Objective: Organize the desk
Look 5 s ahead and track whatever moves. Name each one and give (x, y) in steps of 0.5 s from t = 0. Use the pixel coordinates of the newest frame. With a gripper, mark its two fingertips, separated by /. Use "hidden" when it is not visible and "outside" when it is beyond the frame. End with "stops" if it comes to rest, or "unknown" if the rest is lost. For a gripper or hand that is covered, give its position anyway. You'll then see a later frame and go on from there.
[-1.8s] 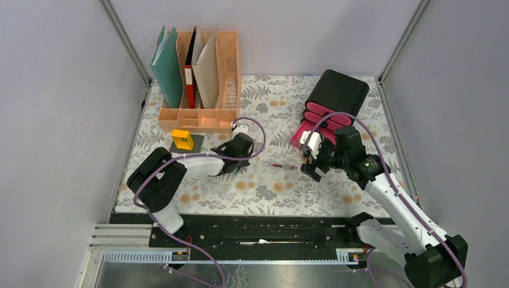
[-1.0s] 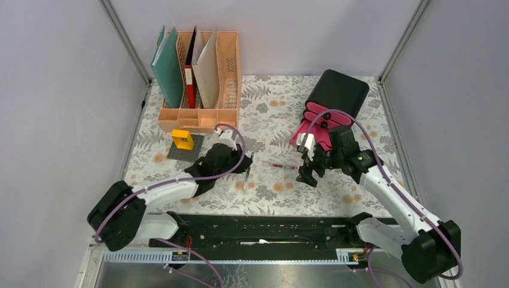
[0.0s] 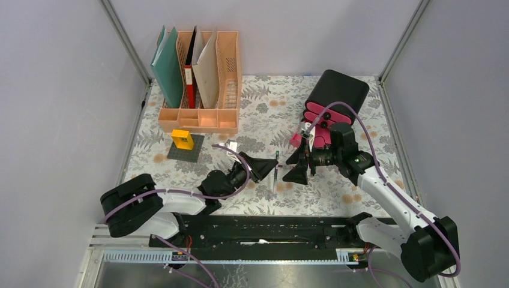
green pen: (276, 169) (281, 167) (285, 165) (287, 164) (297, 158) (308, 150) hidden hidden hidden hidden hidden
robot's left gripper: (277, 160)/(277, 160) (280, 158)/(281, 158) (286, 158)/(287, 158) (281, 154)/(287, 157) (263, 153)/(277, 159) (257, 163)/(274, 170) (255, 166)/(272, 172) (253, 168)/(270, 174) (253, 170)/(270, 177) (262, 167)/(280, 178) (270, 161)/(286, 172)
robot's right gripper: (283, 178)/(286, 162) (282, 177)/(284, 164) (282, 173)/(283, 168) (284, 170)/(284, 170) (294, 162)/(294, 162) (312, 148)/(312, 148) (315, 137)/(316, 137) (317, 136)/(319, 134) (313, 141)/(321, 132) (301, 151)/(309, 139) (307, 154)/(315, 142)

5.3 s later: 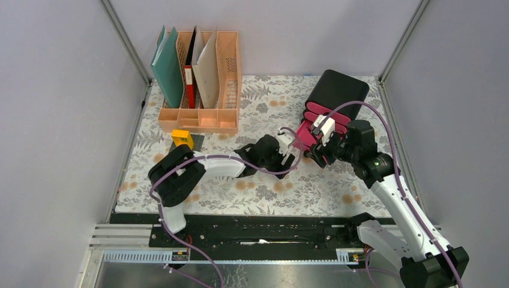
red pen: hidden hidden hidden (271, 170) (266, 170) (275, 170) (285, 171) (287, 172) (291, 173) (303, 165) (314, 151)
robot's left gripper: (276, 159)/(289, 170) (280, 161)/(286, 167) (279, 167)/(280, 167) (267, 176)/(268, 176) (265, 170)/(266, 170) (275, 170)/(275, 171) (285, 172)/(286, 172) (289, 171)/(290, 171) (282, 166)/(293, 176) (274, 171)/(288, 183) (264, 171)/(279, 181)
robot's right gripper: (308, 154)/(316, 142) (308, 155)/(316, 143) (308, 155)/(316, 143) (303, 160)/(310, 147) (296, 170)/(300, 156) (291, 174)/(293, 159) (287, 166)/(291, 154) (288, 162)/(289, 159) (289, 166)/(289, 166) (299, 160)/(299, 160) (312, 140)/(313, 140)

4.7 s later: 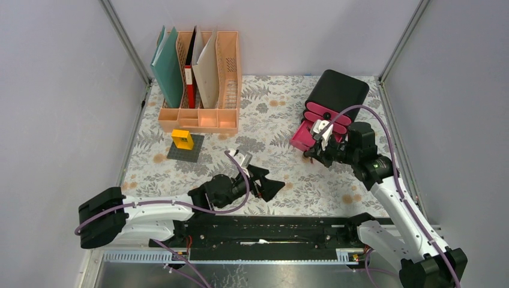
red pen: (311, 156) (318, 146) (316, 144) (314, 145) hidden hidden hidden hidden hidden hidden hidden
pink drawer with black knob: (313, 143) (313, 143) (313, 143) (313, 143) (313, 143) (313, 143) (315, 141) (316, 138) (320, 133) (323, 130) (323, 130)
robot's left gripper: (270, 171)/(284, 182) (260, 171)/(275, 181) (257, 171)/(273, 181) (255, 170)/(270, 180) (253, 172)/(269, 182) (253, 172)/(268, 181) (252, 172)/(268, 181) (251, 171)/(267, 180) (250, 171)/(266, 179) (248, 170)/(263, 178) (242, 146)/(261, 152)
robot's right gripper: (306, 151)/(306, 150) (314, 134)/(315, 134) (314, 130)/(315, 128) (308, 135)/(315, 124) (298, 144)/(305, 128) (300, 162)/(305, 145) (312, 162)/(314, 157) (316, 158)/(316, 158) (323, 146)/(323, 145) (327, 136)/(328, 135) (319, 143)/(329, 129)

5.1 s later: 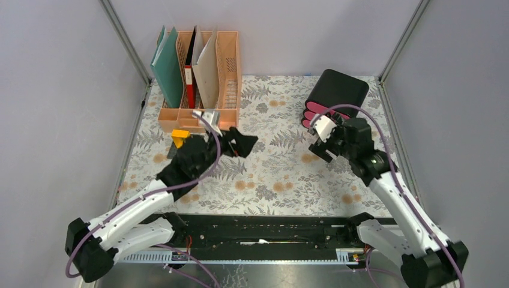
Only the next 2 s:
robot's left gripper: (239, 133)/(257, 137) (224, 97)/(242, 99) (227, 106)/(244, 107) (236, 112)/(250, 118) (226, 96)/(245, 103)
robot's right gripper: (319, 146)/(334, 126) (333, 114)/(360, 95) (313, 112)/(334, 89) (323, 101)/(344, 85) (320, 93)/(342, 82)

